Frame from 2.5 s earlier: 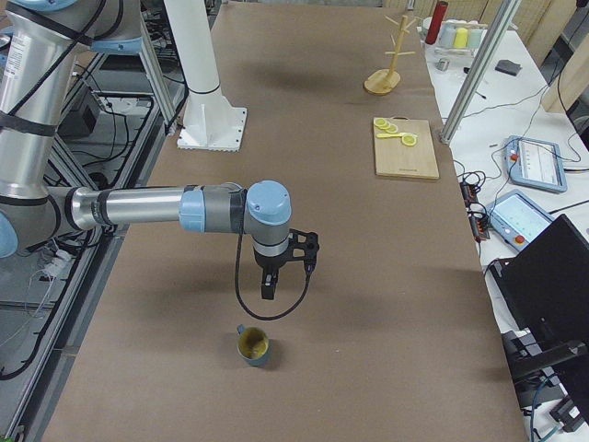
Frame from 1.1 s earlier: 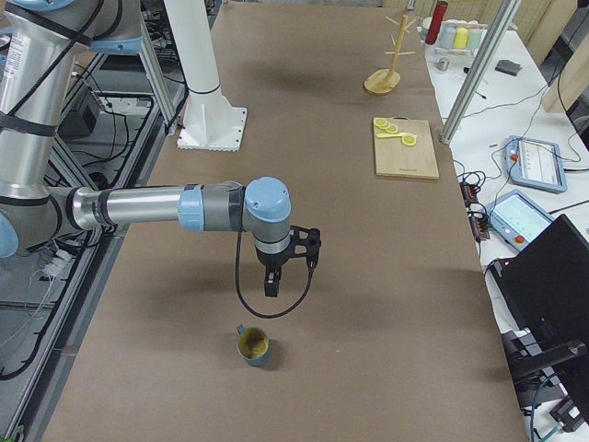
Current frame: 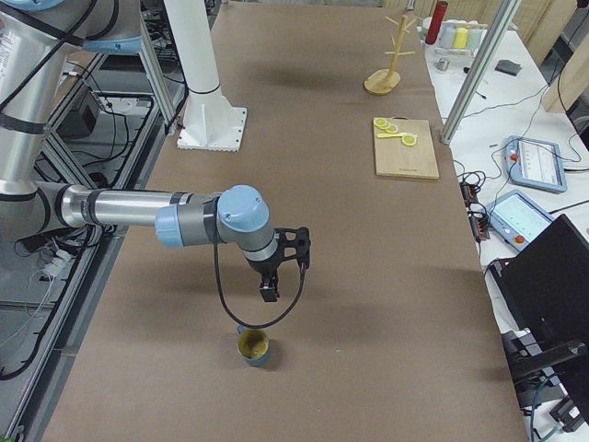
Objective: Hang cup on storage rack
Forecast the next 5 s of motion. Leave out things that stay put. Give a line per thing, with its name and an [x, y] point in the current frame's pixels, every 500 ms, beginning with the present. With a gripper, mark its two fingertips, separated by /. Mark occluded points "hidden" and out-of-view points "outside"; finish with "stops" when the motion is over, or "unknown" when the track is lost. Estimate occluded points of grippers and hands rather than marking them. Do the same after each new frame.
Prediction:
blue mug with yellow interior: [253, 346] [253, 346] [253, 346] [253, 346] [253, 346] [253, 346] [253, 346] [253, 346] [258, 345] [280, 309] [306, 265]
robot's right gripper: [277, 264]/[276, 297] [260, 318]/[257, 354] [249, 343]/[247, 378] [253, 347]/[251, 375] [259, 346]/[257, 372] [256, 347]/[254, 374] [255, 347]/[253, 375] [254, 354]/[253, 369] [256, 359]/[255, 362] [279, 344]/[279, 345] [317, 297]/[316, 298]

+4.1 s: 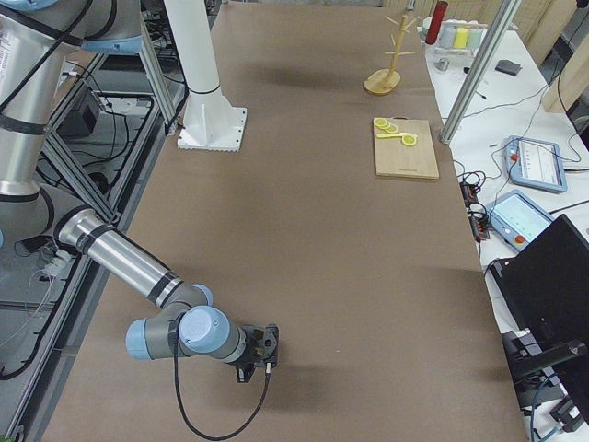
blue mug with yellow interior: [259, 344] [285, 300] [312, 256] [338, 211] [335, 174] [332, 138] [334, 128] [337, 117] [339, 108] [337, 109] [335, 109]
robot's right gripper: [258, 359]/[258, 360] [288, 337]/[288, 338] [321, 283]/[321, 284] [336, 220]/[336, 221] [345, 166]/[344, 167] [330, 137]/[329, 138] [332, 123]/[332, 123] [343, 113]/[343, 114] [336, 108]/[336, 108] [332, 108]/[331, 109] [331, 109]/[331, 109]

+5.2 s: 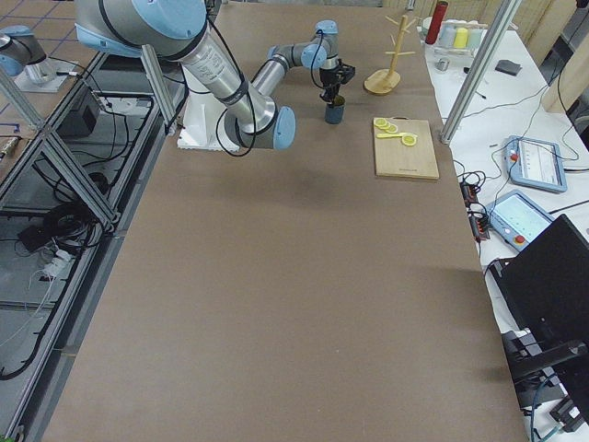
robot's left gripper: outside outside outside outside [343, 14]/[337, 18] [341, 34]/[334, 41] [334, 57]/[326, 65] [326, 73]/[318, 83] [328, 86]/[321, 98] [332, 86]/[326, 98] [333, 89]/[328, 100]
robot's right gripper: [332, 109]/[331, 110] [334, 107]/[329, 113] [345, 99]/[334, 110] [359, 119]/[351, 132] [370, 146]/[367, 161] [370, 172]/[372, 191] [360, 204]/[365, 227] [343, 228]/[348, 254] stops

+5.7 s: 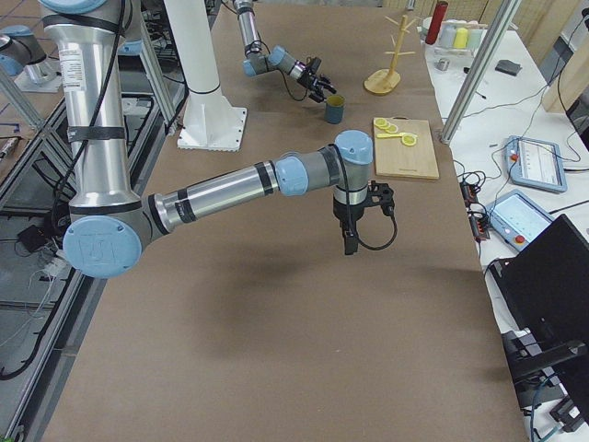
blue mug with yellow interior: [334, 110] [332, 109] [330, 108] [329, 107] [333, 103] [336, 99] [345, 90] [358, 75] [371, 59] [387, 49] [399, 42]
robot's left gripper: [335, 95]/[331, 105] [336, 98]/[333, 105] [335, 101]/[332, 106] [334, 104]/[334, 104] [335, 104]/[335, 105] [338, 103]/[338, 104] [339, 100]/[339, 100] [345, 91]/[345, 91] [358, 75]/[359, 74] [378, 66]/[378, 65] [391, 58]/[391, 57]

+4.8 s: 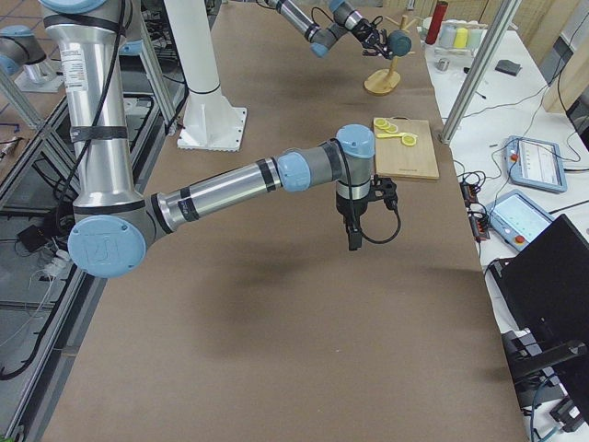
blue mug with yellow interior: [398, 43] [402, 40] [407, 37] [410, 35] [410, 35] [409, 35] [407, 36] stops
robot's left gripper: [387, 60]/[388, 60] [394, 56]/[394, 55] [397, 53]/[398, 52] [403, 52]/[403, 51] [403, 51]/[404, 50] [400, 52]/[401, 51] [396, 52]/[397, 51] [394, 53]/[395, 52] [394, 54]/[395, 53] [386, 60]/[398, 44] [382, 58]/[395, 41]

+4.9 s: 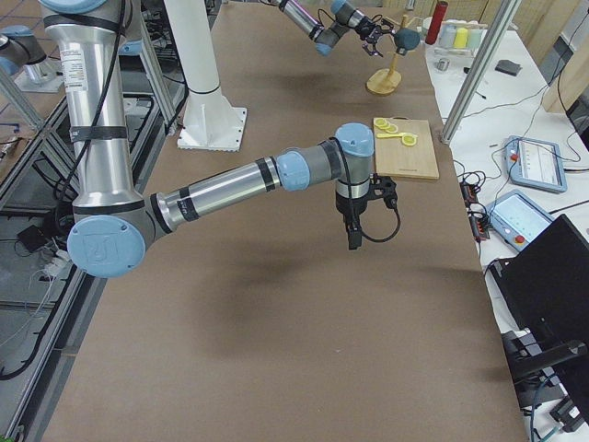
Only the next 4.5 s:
robot's left gripper: [383, 58]/[396, 41] [375, 50]/[387, 32] [354, 47]/[366, 30] [341, 41]/[347, 27] [345, 25]/[348, 16] [348, 20]/[347, 16] [353, 10]/[349, 13] [353, 2]/[348, 9] outside/[340, 3] outside/[331, 4]
robot's right gripper: [347, 223]/[353, 248] [347, 223]/[353, 248] [347, 224]/[353, 249] [342, 233]/[346, 258] [325, 259]/[325, 287] [306, 275]/[305, 305] [302, 276]/[300, 306] stops

